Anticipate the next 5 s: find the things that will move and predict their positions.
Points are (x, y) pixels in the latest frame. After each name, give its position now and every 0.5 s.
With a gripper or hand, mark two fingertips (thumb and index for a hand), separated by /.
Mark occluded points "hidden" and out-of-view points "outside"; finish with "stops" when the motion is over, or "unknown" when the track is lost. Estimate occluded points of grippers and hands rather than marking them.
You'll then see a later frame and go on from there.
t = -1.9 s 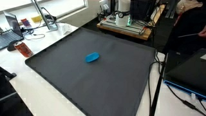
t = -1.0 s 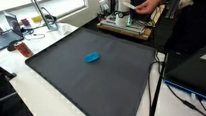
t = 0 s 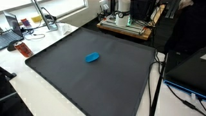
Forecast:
white dough scraper: hidden hidden hidden hidden (91, 12) (87, 26) (84, 31) (86, 41) (94, 50) (94, 54) (92, 57)
gripper: outside outside outside outside (90, 6)/(90, 6) (85, 26)/(86, 26) (83, 28)/(84, 28) (85, 38)/(86, 38) (94, 48)/(95, 48) (97, 52)/(97, 52) (92, 54)/(92, 55)

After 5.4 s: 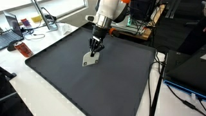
white dough scraper: (91, 59) (90, 57) (90, 54) (87, 53) (84, 52) (77, 51) (73, 48) (74, 43) (77, 41) (78, 41) (75, 41)
white VR controller: hidden hidden hidden hidden (203, 5) (190, 6) (186, 4) (184, 2) (181, 2) (180, 1) hidden
human hand: outside outside outside outside outside (194, 3)/(194, 10) (191, 1)/(191, 6) outside outside outside outside
gripper: (92, 56)/(93, 57) (91, 54)/(92, 54) (91, 51)/(92, 51) (91, 52)/(91, 52) (84, 50)/(84, 50) (77, 49)/(77, 49) (71, 47)/(71, 47) (72, 41)/(73, 42) (75, 39)/(75, 39) (75, 40)/(75, 40) (72, 40)/(72, 40)

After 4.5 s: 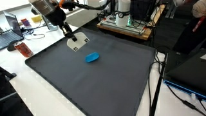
white dough scraper: (78, 42) (75, 41) (75, 39) (74, 38) (75, 39) (75, 39) (75, 39) (75, 39) (75, 37) (77, 34) (81, 31)
gripper: (75, 40)/(75, 40) (72, 40)/(72, 40) (72, 37)/(72, 37) (72, 36)/(72, 36) (73, 37)/(73, 37) (73, 37)/(73, 37) (73, 37)/(73, 37) (74, 38)/(74, 38) (74, 35)/(74, 35) (75, 31)/(75, 31) (79, 27)/(79, 27)

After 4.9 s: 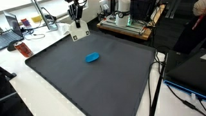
white dough scraper: (79, 31) (91, 32) (103, 32) (103, 38) (102, 39) (98, 42) (92, 47) (90, 50) (90, 52) (90, 54) (90, 54)
white VR controller: hidden hidden hidden hidden hidden hidden (196, 0) (197, 1) (198, 2) (199, 4) (199, 6)
human hand: outside outside outside outside outside outside (192, 1)/(188, 6) (193, 2)/(189, 8) (195, 3)/(192, 9) (196, 5)/(192, 11) (197, 7)/(193, 15)
gripper: (78, 28)/(78, 28) (93, 25)/(94, 25) (102, 30)/(103, 30) (102, 35)/(103, 35) (103, 35)/(104, 35) (96, 39)/(96, 39) (89, 45)/(89, 45) (88, 47)/(88, 47) (88, 49)/(88, 48) (88, 51)/(88, 51) (88, 51)/(89, 51)

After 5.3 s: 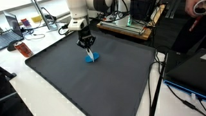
white dough scraper: (90, 55) (90, 55) (90, 56) (90, 56) (89, 55) (86, 53) (82, 50) (77, 48) (77, 45) (79, 41) (80, 42)
white VR controller: (200, 8) (198, 11) (195, 15) (189, 15) (186, 11) (181, 8) hidden hidden hidden hidden hidden
human hand: (198, 8)/(194, 17) (196, 10)/(193, 19) (192, 14)/(188, 22) (187, 14)/(183, 22) (183, 9)/(179, 18) (179, 7)/(174, 15) outside outside outside outside outside
gripper: (89, 52)/(89, 51) (89, 52)/(90, 52) (89, 52)/(90, 52) (89, 52)/(89, 52) (87, 52)/(87, 52) (83, 49)/(84, 49) (77, 45)/(78, 45) (75, 44)/(75, 44) (75, 40)/(76, 40) (78, 37)/(79, 37) (79, 39)/(79, 39)

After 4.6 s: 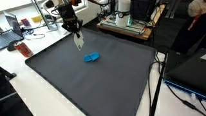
white dough scraper: (79, 40) (80, 42) (83, 45) (86, 48) (87, 51) (88, 52) (88, 52) (90, 50) (90, 50) (89, 51) (88, 52)
gripper: (78, 37)/(79, 37) (79, 39)/(79, 39) (81, 42)/(81, 42) (85, 46)/(86, 46) (86, 48)/(87, 48) (87, 50)/(87, 50) (87, 50)/(87, 50) (90, 46)/(90, 46) (92, 47)/(92, 47) (91, 48)/(92, 48) (86, 47)/(87, 47)

